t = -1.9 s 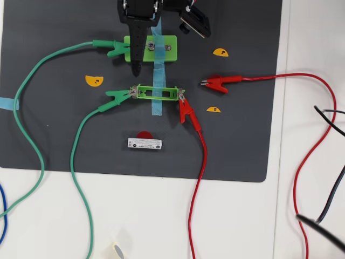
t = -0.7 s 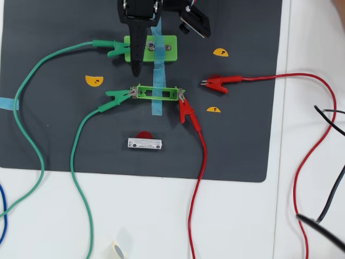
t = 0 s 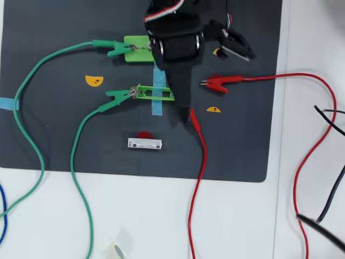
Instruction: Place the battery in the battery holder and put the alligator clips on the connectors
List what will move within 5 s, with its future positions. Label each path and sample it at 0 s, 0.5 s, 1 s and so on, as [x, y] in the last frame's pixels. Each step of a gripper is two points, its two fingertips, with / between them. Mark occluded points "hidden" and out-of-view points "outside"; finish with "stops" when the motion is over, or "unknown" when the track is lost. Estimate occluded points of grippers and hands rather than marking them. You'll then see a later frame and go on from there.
white battery: [144, 144] [144, 144] [144, 144] hidden hidden [153, 110] [167, 96] [162, 95] [159, 93] stops
black gripper: [184, 122]/[183, 111] [169, 166]/[169, 139] [155, 164]/[156, 136] [146, 164]/[147, 138] [146, 148]/[147, 139] [155, 117]/[155, 106] [169, 101]/[169, 91] [163, 100]/[164, 90] [160, 98]/[160, 89] stops

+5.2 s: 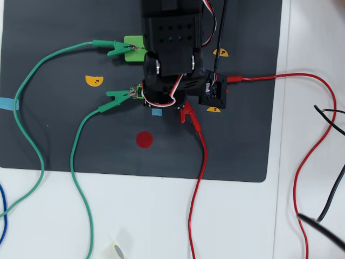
red alligator clip: [220, 83] [220, 83] [220, 83] [220, 83] [220, 83] [220, 83] [220, 83] [220, 83] [220, 83] [220, 81] [208, 64]
black gripper: [159, 100]/[160, 89] [165, 109]/[165, 88] [174, 95]/[173, 88] [185, 96]/[184, 86] [241, 100]/[236, 69] [226, 107]/[229, 76] [225, 107]/[227, 76] [226, 110]/[227, 77] [225, 111]/[227, 79] [224, 87]/[226, 77] [213, 71]/[216, 60]

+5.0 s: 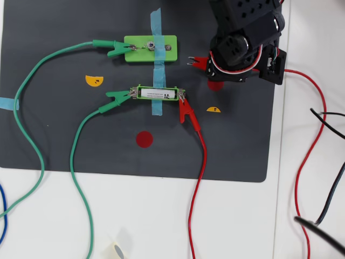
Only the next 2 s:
red alligator clip: [208, 64] [198, 60] [189, 56] [184, 56] [184, 57]
black gripper: [213, 71]/[216, 60] [203, 67]/[206, 57] [192, 63]/[196, 54] [185, 63]/[190, 54] [190, 80]/[192, 53]

